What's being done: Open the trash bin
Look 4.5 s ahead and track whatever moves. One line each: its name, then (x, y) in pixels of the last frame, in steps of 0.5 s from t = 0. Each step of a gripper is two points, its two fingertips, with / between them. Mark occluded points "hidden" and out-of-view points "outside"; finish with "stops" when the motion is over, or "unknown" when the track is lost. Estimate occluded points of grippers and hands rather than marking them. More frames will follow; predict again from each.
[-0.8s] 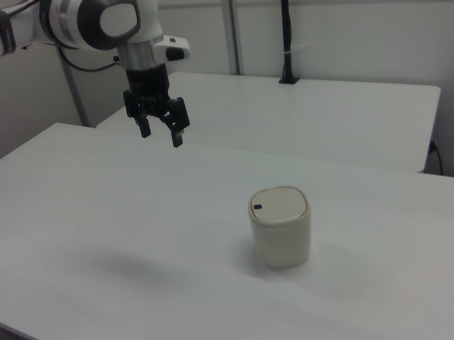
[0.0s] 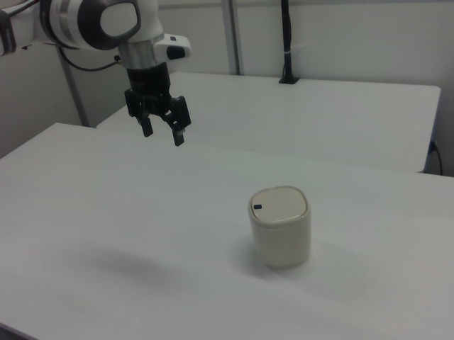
gripper: (180, 144)/(151, 136) (177, 145)/(154, 138) (186, 142)/(175, 136) (218, 157)/(216, 155) (254, 172)/(254, 172) (269, 189)/(268, 188) (267, 208)/(267, 208) (266, 203)/(266, 203) (231, 158)/(226, 152) (185, 141)/(158, 133)

